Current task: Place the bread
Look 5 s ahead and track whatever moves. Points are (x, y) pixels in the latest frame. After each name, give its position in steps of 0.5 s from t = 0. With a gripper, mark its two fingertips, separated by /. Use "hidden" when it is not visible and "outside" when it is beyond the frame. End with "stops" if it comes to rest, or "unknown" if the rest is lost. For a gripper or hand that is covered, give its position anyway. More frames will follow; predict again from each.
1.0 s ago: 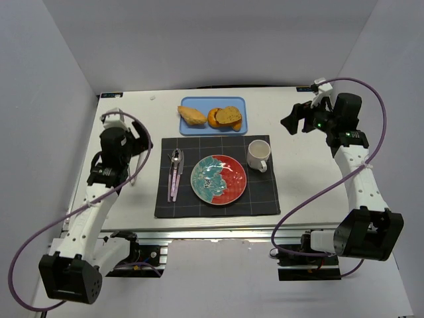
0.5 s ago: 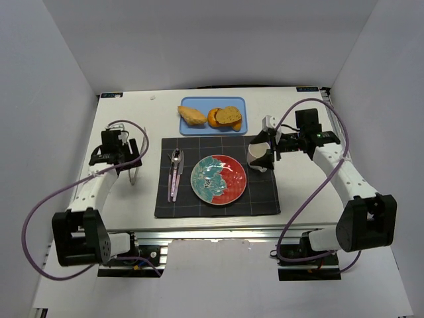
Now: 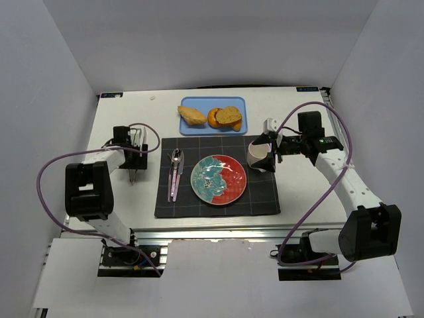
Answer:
oblong golden bread: (192, 115) (192, 115) (192, 115) (192, 115) (192, 115) (192, 115) (192, 115) (192, 115) (193, 112) (193, 105) (219, 154)
metal tongs: (135, 155) (141, 142) (160, 124) (171, 126) (179, 130) (175, 127) (174, 130) (176, 130) (178, 129) (176, 127) (189, 171)
robot's left gripper: (127, 167)/(144, 168) (137, 156)/(140, 156) (160, 131)/(164, 128) (178, 141)/(183, 136) (176, 135)/(181, 129) (173, 133)/(177, 127) (174, 138)/(178, 131) (176, 139)/(181, 133) (181, 134)/(183, 132) (177, 132)/(179, 129) (187, 177)/(189, 176)
robot's right gripper: (251, 165)/(252, 144) (253, 163)/(256, 141) (253, 164)/(257, 142) (255, 165)/(259, 142) (257, 165)/(261, 143) (257, 166)/(261, 144) (257, 165)/(262, 143) stops

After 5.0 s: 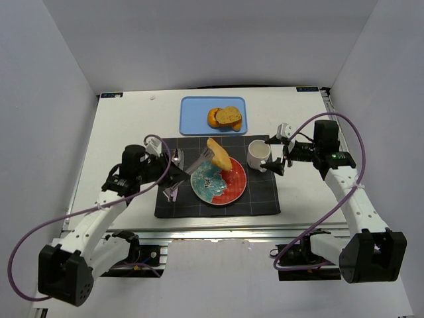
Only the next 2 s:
oblong golden bread: (219, 154) (220, 169) (217, 170) stops
metal tongs: (189, 172) (190, 183) (170, 163) (151, 157) (137, 160)
robot's left gripper: (187, 177)/(189, 176) (188, 189)/(192, 187) (185, 173)/(186, 172) (139, 164)/(141, 163) (131, 168)/(146, 166)
robot's right gripper: (260, 164)/(265, 142) (260, 162)/(265, 140) (259, 162)/(265, 140) (259, 162)/(264, 140) (260, 153)/(270, 135)

